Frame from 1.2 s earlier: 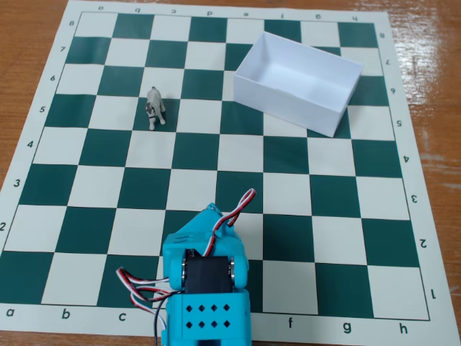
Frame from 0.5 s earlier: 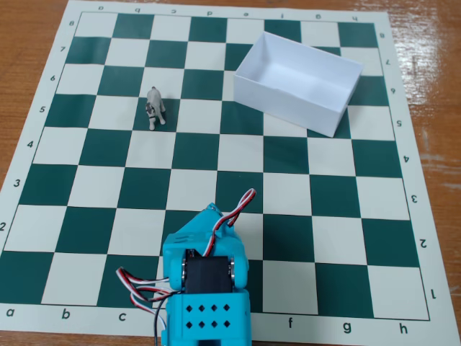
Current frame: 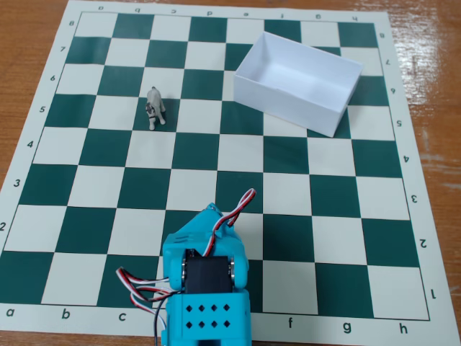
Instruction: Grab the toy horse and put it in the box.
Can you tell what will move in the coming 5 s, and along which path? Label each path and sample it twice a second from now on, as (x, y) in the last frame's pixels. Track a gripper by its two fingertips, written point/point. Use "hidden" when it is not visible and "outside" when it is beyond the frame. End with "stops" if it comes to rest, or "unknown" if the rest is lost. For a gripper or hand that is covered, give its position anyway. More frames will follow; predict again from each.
gray toy horse: (155, 107) (155, 107) (155, 107) (155, 107) hidden hidden hidden hidden hidden (281, 58) (325, 55)
gripper: outside outside outside (215, 237)/(220, 208) (194, 167)/(194, 124) (182, 138)/(180, 99) (171, 122)/(169, 87) (171, 130)/(169, 106) (178, 120)/(178, 115) (270, 81)/(271, 76) (310, 77)/(312, 73)

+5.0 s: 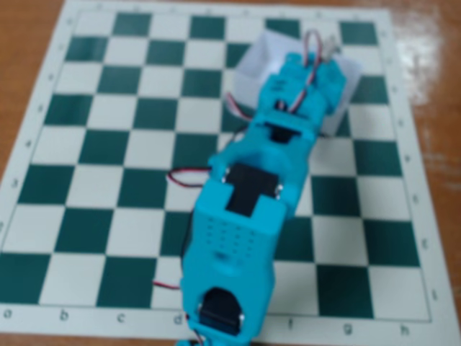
gray toy horse: (325, 55) hidden (274, 79) stops
gripper: (310, 77)/(312, 73) (297, 62)/(298, 57) (281, 88)/(289, 58) (227, 225)/(234, 191) outside/(219, 313) outside stops

